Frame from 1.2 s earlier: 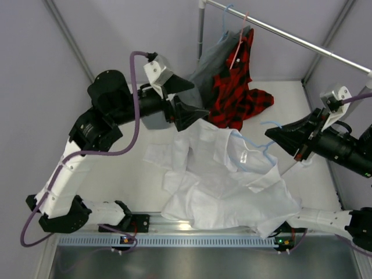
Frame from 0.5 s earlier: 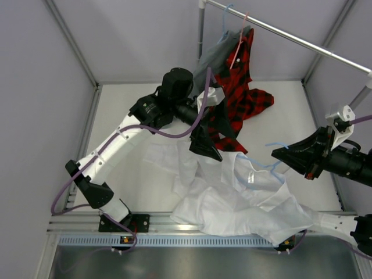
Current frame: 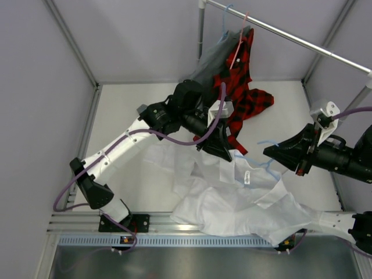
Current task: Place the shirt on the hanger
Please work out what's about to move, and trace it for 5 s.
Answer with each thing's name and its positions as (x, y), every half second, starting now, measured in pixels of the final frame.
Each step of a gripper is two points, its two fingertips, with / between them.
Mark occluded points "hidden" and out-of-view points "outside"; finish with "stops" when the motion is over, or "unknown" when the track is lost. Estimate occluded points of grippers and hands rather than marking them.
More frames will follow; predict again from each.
white shirt: (231, 195) (230, 195) (228, 193) (237, 186) (286, 161) (275, 158) (266, 153) (269, 134) (272, 144) (272, 144) (275, 143)
light blue hanger: (259, 170) (257, 170) (252, 169) (268, 155) (334, 130) (327, 113) (309, 102) (313, 73) (316, 87) stops
robot's left gripper: (233, 159)/(233, 159) (230, 157)/(229, 158) (222, 160)/(222, 160) (228, 129)/(224, 150) (142, 75)/(167, 85) (116, 120)/(143, 119) (125, 114)/(151, 112) (138, 104)/(162, 101) (125, 116)/(150, 115) (109, 125)/(133, 118) (98, 140)/(122, 133)
robot's right gripper: (263, 150)/(263, 150) (290, 173)/(295, 151) (271, 196)/(277, 173) (273, 174)/(274, 173) (337, 154)/(338, 154) (312, 129)/(313, 129) (288, 125)/(288, 125) (310, 89)/(311, 90) (304, 102)/(305, 102) (280, 89)/(305, 100) (311, 122)/(344, 129)

